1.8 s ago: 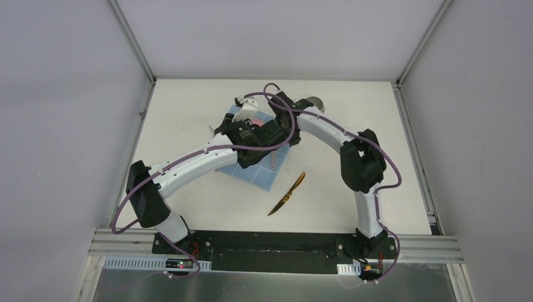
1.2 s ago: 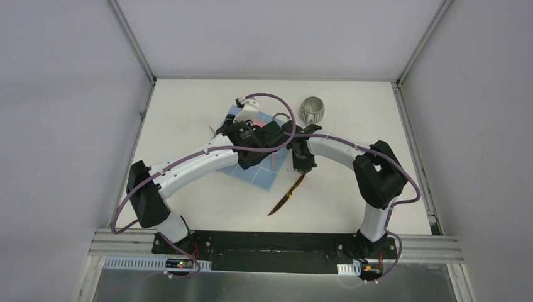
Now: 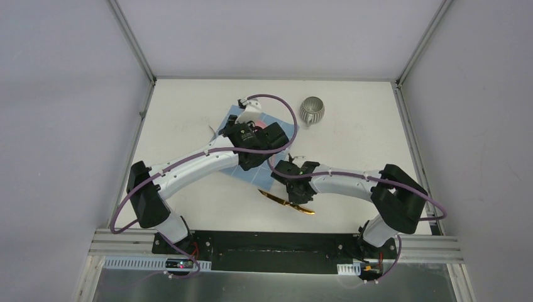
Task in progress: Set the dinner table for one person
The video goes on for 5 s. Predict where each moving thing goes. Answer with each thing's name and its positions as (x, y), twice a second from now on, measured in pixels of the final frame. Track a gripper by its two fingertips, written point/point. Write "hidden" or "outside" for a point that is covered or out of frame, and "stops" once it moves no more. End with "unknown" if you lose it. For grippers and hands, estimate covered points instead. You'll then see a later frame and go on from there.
gold knife: (286, 202) (286, 204) (286, 204) (286, 204) (285, 203) (287, 204) (300, 211) (300, 201) (300, 176) (293, 159) (286, 143)
robot's left gripper: (221, 132)/(225, 132) (223, 132)/(226, 132) (217, 117)/(222, 117) (209, 114)/(215, 113) (202, 116)/(208, 116) (202, 118)/(208, 117) (209, 119)/(214, 119) (215, 117)/(220, 117) (211, 117)/(217, 117) stops
robot's right gripper: (298, 202)/(298, 202) (298, 202)/(302, 202) (289, 202)/(300, 201) (287, 211)/(297, 209) (286, 207)/(287, 207) (288, 208)/(288, 208) (305, 220)/(306, 220) (304, 209)/(305, 209) (303, 181)/(303, 181) (287, 158)/(288, 158) (289, 142)/(289, 142)

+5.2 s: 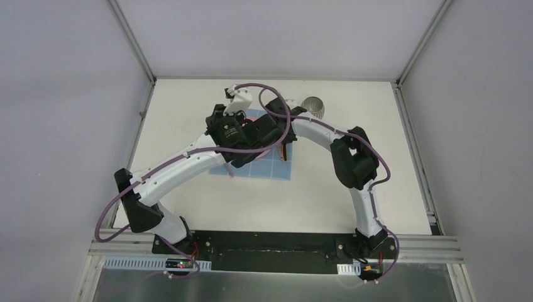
pink plate: (252, 138) (253, 138) (254, 138) (256, 138) (257, 138) (259, 137) (260, 137) (262, 137) stops
robot's left gripper: (209, 117)/(216, 117) (210, 116)/(217, 116) (208, 114)/(216, 113) (211, 114)/(213, 114) (211, 114)/(213, 114) (212, 115)/(214, 115) (212, 115)/(215, 114) (203, 106)/(206, 106) (205, 106)/(208, 106) stops
robot's right gripper: (285, 141)/(286, 141) (283, 144)/(287, 144) (284, 152)/(284, 152) (279, 162)/(279, 162) (283, 167)/(283, 167) (299, 181)/(299, 181) (285, 153)/(285, 153) (274, 141)/(274, 141) (274, 145)/(274, 145) stops

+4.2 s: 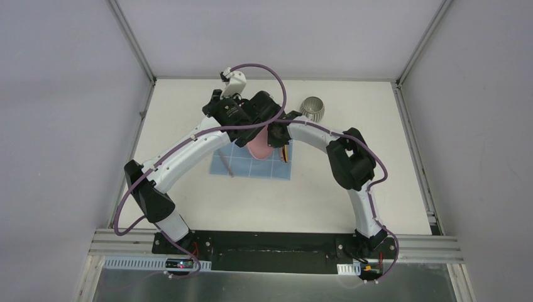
robot's left gripper: (205, 107)/(208, 106) (207, 108)/(209, 107) (207, 108)/(210, 108) (191, 110)/(192, 110) (199, 106)/(200, 106) (208, 109)/(209, 108) (217, 117)/(218, 117) (222, 117)/(223, 117) (232, 122)/(233, 121) (234, 123)/(235, 123) (241, 133)/(242, 133)
robot's right gripper: (274, 146)/(274, 146) (274, 145)/(274, 145) (274, 145)/(274, 145) (281, 140)/(281, 140) (297, 120)/(297, 120) (298, 127)/(298, 127) (296, 129)/(296, 129) (295, 130)/(295, 130) (295, 130)/(295, 130) (295, 138)/(295, 138) (295, 144)/(295, 144)

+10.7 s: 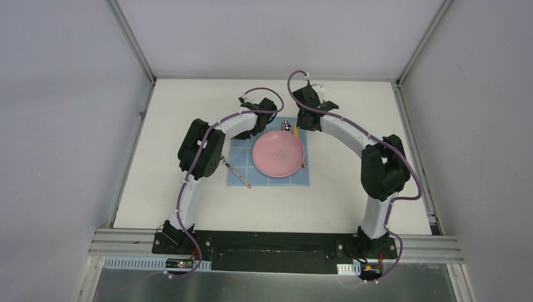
gold knife: (298, 143) (299, 144) (300, 145) (302, 146) (303, 148) (304, 149) (305, 150) (306, 151) (307, 153) stops
blue checked placemat: (268, 151) (269, 152) (270, 153) (271, 154) (272, 155) (273, 156) (274, 158) (275, 159) (276, 160) stops
pink plate: (278, 154) (279, 155) (280, 156) (281, 157) (282, 158) (283, 159) (284, 160) (285, 162) (286, 163) stops
pink-handled fork: (234, 170) (235, 171) (235, 172) (236, 173) (237, 174) (237, 175) (238, 176) (238, 177) stops
pink-handled spoon: (291, 143) (293, 144) (294, 145) (295, 146) (296, 147) (297, 148) (298, 149) (299, 150) (300, 151) stops
robot's left gripper: (229, 137)/(231, 137) (217, 125)/(218, 125) (215, 128)/(216, 128) (215, 128)/(216, 128) (212, 133)/(213, 133) (218, 138)/(219, 138) (226, 152)/(228, 152) (237, 157)/(238, 157) (245, 165)/(247, 165) (247, 168)/(248, 169) (244, 149)/(245, 149)
robot's right gripper: (305, 126)/(305, 126) (303, 120)/(303, 120) (302, 114)/(302, 114) (304, 120)/(304, 120) (309, 127)/(309, 127) (309, 127)/(309, 127) (309, 127)/(309, 127) (310, 127)/(310, 127) (312, 128)/(312, 128) (312, 128)/(312, 128) (309, 116)/(309, 116)

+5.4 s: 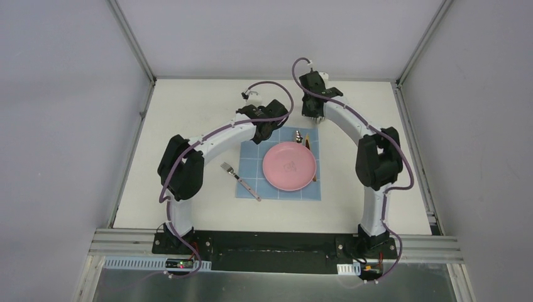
pink plate: (289, 166) (288, 165) (286, 165) (285, 164) (284, 164) (282, 163) (281, 162) (280, 162) (278, 161) stops
robot's left gripper: (236, 133)/(238, 133) (238, 140)/(239, 141) (234, 142)/(235, 142) (230, 140)/(231, 140) (227, 141)/(228, 141) (226, 141)/(227, 141) (225, 138)/(227, 138) (236, 149)/(240, 149) (229, 131)/(235, 131) (225, 133)/(231, 132) (224, 132)/(230, 132)
robot's right gripper: (310, 114)/(310, 114) (310, 135)/(310, 135) (296, 160)/(296, 160) (281, 158)/(281, 158) (270, 151)/(270, 151) (268, 150)/(268, 150) (267, 146)/(267, 146) (298, 146)/(309, 146) (305, 160)/(313, 160) (305, 163)/(305, 163) (304, 161)/(304, 161)

